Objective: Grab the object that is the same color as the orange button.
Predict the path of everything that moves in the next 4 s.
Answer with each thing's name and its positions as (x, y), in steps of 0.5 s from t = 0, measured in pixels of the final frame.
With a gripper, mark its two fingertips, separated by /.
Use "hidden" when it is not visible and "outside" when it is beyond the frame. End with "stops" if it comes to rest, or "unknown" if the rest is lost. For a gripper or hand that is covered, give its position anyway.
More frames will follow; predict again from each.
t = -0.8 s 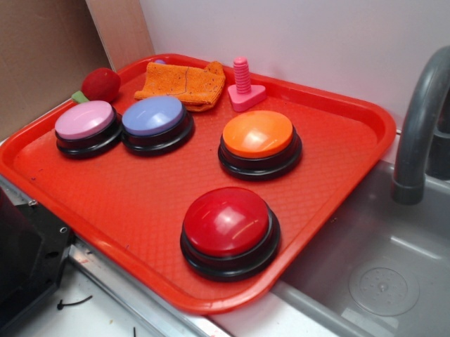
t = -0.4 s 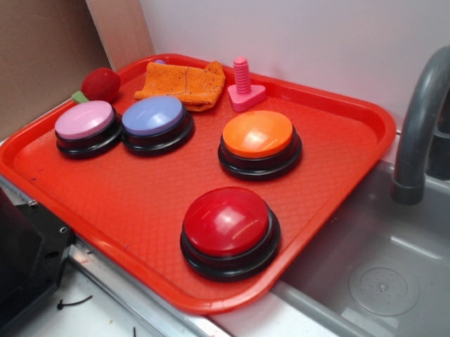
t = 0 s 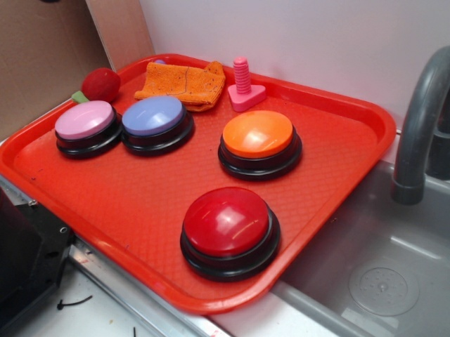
orange cloth: (183, 85) (183, 85) (183, 85) (183, 85) (184, 88) (183, 88) (174, 86) (171, 51) (155, 23)
black robot gripper: outside outside (144, 45)/(180, 69) (167, 69)/(201, 93) (168, 82)/(202, 105) (173, 83)/(202, 104) (176, 85)/(194, 100) (175, 41)/(192, 54) (162, 6)/(179, 18)

